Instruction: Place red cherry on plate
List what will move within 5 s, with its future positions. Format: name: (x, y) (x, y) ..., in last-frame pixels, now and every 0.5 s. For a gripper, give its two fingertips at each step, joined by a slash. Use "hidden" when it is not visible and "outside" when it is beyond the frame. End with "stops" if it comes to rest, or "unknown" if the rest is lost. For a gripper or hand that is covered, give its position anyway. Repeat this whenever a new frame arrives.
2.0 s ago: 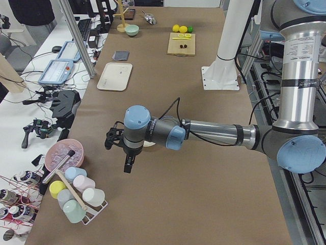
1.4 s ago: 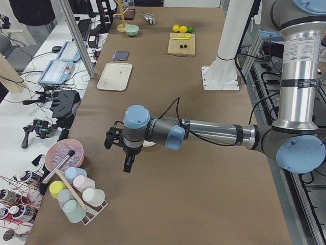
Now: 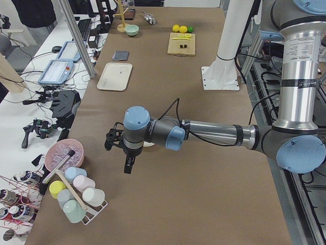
round cream plate: (147, 133) (147, 133) (147, 133) (147, 133) (147, 133) (147, 133) (148, 131) (149, 130) (149, 128) (147, 124) (144, 119)
robot's left gripper: (128, 171)/(133, 153) (129, 171)/(134, 154) (129, 165)/(134, 148) (128, 154)/(135, 139) (137, 149)/(141, 135) (142, 155)/(147, 142) (142, 152)/(146, 141) (144, 147)/(146, 141) (146, 145)/(147, 143) (146, 141)/(146, 140) (138, 129)/(139, 128)

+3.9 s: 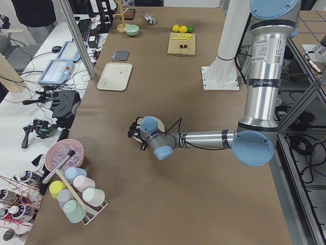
round cream plate: (149, 130) (147, 125) (145, 121) (144, 115) (149, 99) (153, 83) (158, 73) (160, 75) stops
robot's left gripper: (146, 145)/(146, 143) (146, 142)/(146, 141) (142, 135)/(142, 134) (135, 109)/(135, 108) (146, 87)/(146, 86) (156, 80)/(156, 79) (160, 83)/(160, 82) (161, 84)/(161, 83) (158, 87)/(157, 78) (151, 91)/(153, 81) (148, 92)/(150, 82)
robot's right gripper: (162, 5)/(163, 1) (162, 5)/(163, 1) (162, 5)/(163, 1) (162, 5)/(163, 1) (161, 5)/(162, 1) (159, 14)/(160, 10) (164, 24)/(165, 20) (167, 31)/(167, 27) (172, 38)/(172, 33) (176, 42)/(176, 37) (178, 47)/(178, 41)

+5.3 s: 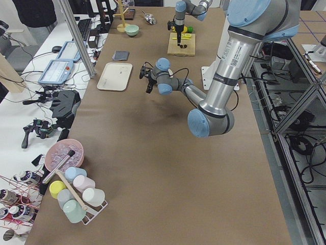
pair of dark red cherries: (183, 46) (183, 46) (183, 46) (182, 46) (174, 52) (166, 58) (163, 65) (160, 73) (160, 76) stops
robot's left gripper: (147, 92)/(149, 82) (145, 92)/(148, 82) (143, 93)/(146, 83) (139, 102)/(143, 92) (131, 121)/(137, 110) (120, 155)/(128, 143) (120, 180)/(128, 165) (122, 183)/(130, 168) (125, 179)/(132, 164) (131, 165)/(137, 149) (131, 161)/(137, 145)
robot's right gripper: (178, 48)/(178, 43) (180, 49)/(180, 45) (181, 49)/(181, 47) (180, 48)/(180, 47) (173, 51)/(173, 49) (162, 59)/(162, 58) (155, 71)/(155, 70) (157, 75)/(157, 73) (158, 69)/(160, 63) (157, 44)/(158, 38) (158, 22)/(157, 17)

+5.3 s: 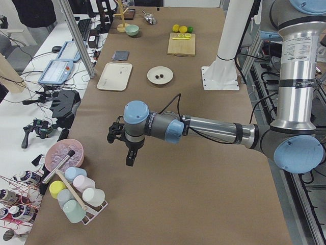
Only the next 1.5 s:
robot's left gripper: (131, 164)/(137, 147) (132, 168)/(137, 151) (131, 170)/(136, 152) (132, 171)/(136, 153)
robot's right gripper: (159, 12)/(158, 7) (161, 6)/(161, 2) stops

